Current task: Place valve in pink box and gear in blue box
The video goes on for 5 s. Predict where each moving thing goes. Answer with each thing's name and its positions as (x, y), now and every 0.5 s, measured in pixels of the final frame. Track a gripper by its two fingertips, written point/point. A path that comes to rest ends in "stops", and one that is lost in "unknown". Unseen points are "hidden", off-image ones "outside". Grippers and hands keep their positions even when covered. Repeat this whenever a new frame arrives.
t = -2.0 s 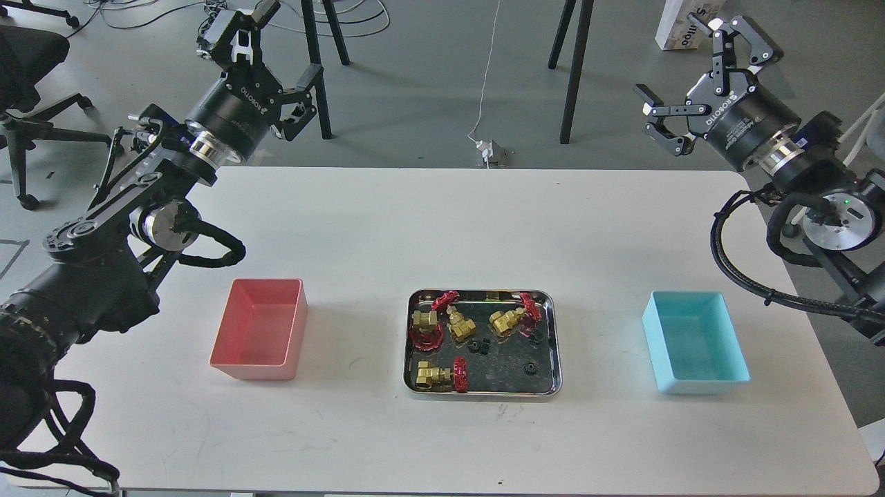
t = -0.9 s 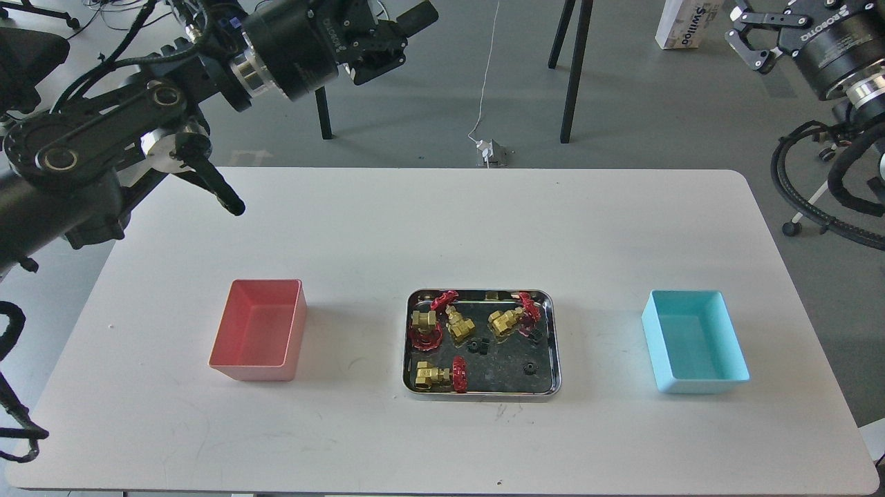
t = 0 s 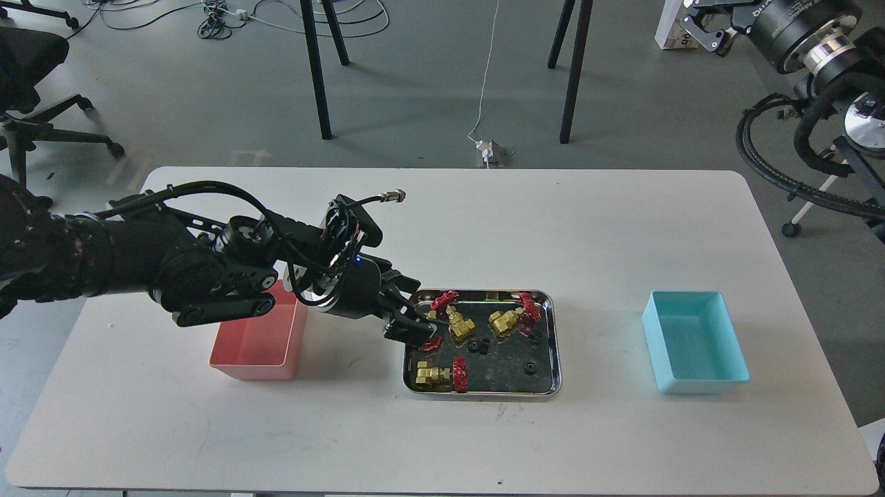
brass valve with red handwheel: (426, 329) (426, 329) (426, 329) (426, 329) (427, 328) (431, 323) (428, 311) (410, 258) (319, 179) (238, 211) (204, 255)
robot's left gripper: (434, 333)/(407, 296) (414, 336)/(390, 305) (425, 339)/(403, 311) (434, 339)/(415, 315) (426, 340)/(413, 324) (423, 336)/(417, 328) (420, 324)/(415, 317) (413, 262)/(407, 256) (310, 187)/(303, 183) (228, 212)/(220, 209) (194, 262)/(185, 260)
robot's right gripper: outside outside outside/(673, 15) outside/(673, 24) outside/(673, 30) outside/(673, 36) outside/(673, 35) outside outside outside outside

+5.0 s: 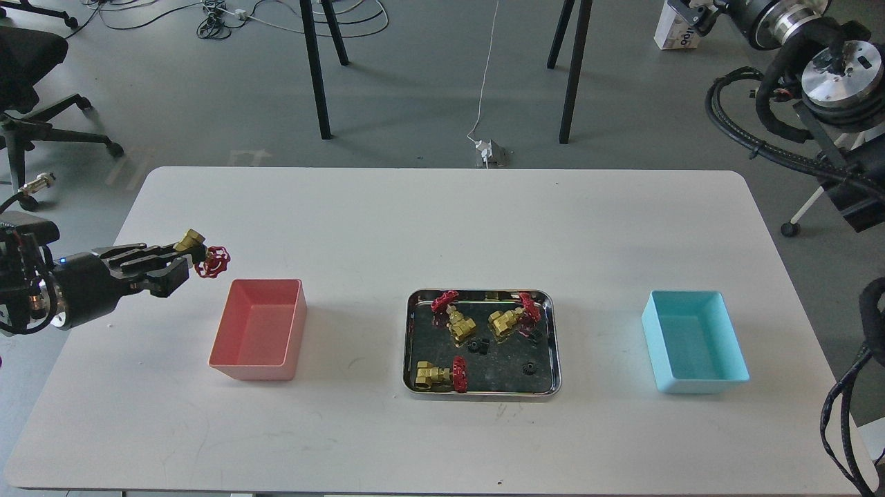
brass valve with red handwheel: (203, 255) (214, 274) (221, 287) (237, 288) (251, 297) (265, 312) (251, 302) (237, 293) (248, 303) (279, 340) (279, 340)
robot's left gripper: (193, 263)/(184, 261) (202, 297)/(193, 295) (206, 299)/(197, 296) (215, 294)/(207, 291) (236, 306)/(228, 304) (254, 324)/(245, 321) (240, 313)/(231, 310) (226, 306)/(216, 303) (240, 316)/(222, 310) (264, 291)/(241, 284) (292, 6)/(326, 60)
robot's right gripper: outside outside outside outside outside outside/(680, 3) outside/(680, 14) outside/(679, 23) outside/(678, 29) outside/(648, 27) (503, 164)/(551, 176)

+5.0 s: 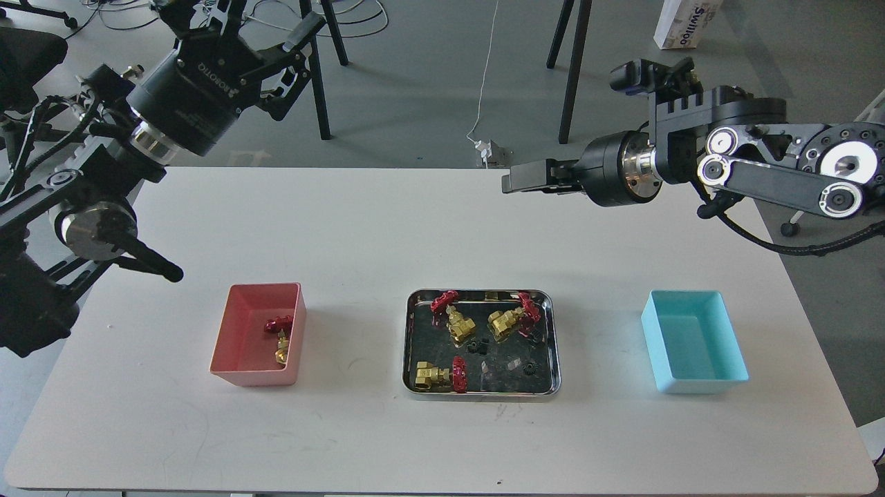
small black gear: (530, 367) hidden hidden hidden hidden (509, 378) (509, 379) (511, 380) (511, 378) (499, 368) (494, 344)
robot's left gripper: (297, 21)/(326, 72) (299, 26)/(349, 77) (307, 38)/(358, 89) (309, 44)/(360, 95) (311, 52)/(360, 102) (310, 58)/(359, 108) (315, 66)/(363, 115) (312, 68)/(360, 117) (310, 74)/(357, 122) stops
robot's right gripper: (504, 152)/(550, 170) (512, 340)/(541, 308) (536, 358)/(560, 327) (533, 375)/(559, 348) (531, 367)/(553, 346) (516, 371)/(538, 351) (514, 376)/(536, 357) (514, 375)/(533, 360) (516, 375)/(532, 362) (521, 371)/(529, 365) (526, 314)/(533, 310)

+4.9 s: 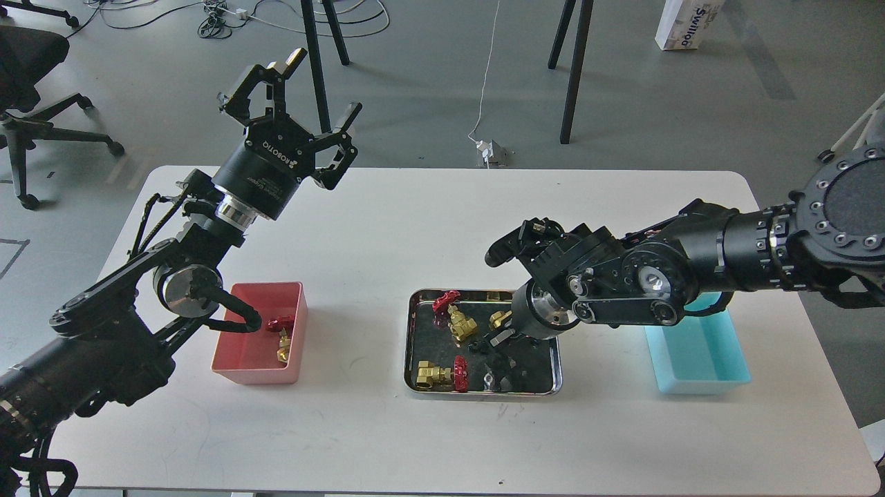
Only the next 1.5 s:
small black gear: (477, 348) (625, 317) (668, 316) (665, 320)
robot's left gripper: (316, 76)/(363, 124) (343, 80)/(390, 129) (343, 80)/(389, 129) outside/(360, 38)
robot's right gripper: (506, 331)/(513, 327) (680, 295)/(695, 295) (656, 263)/(708, 274) outside

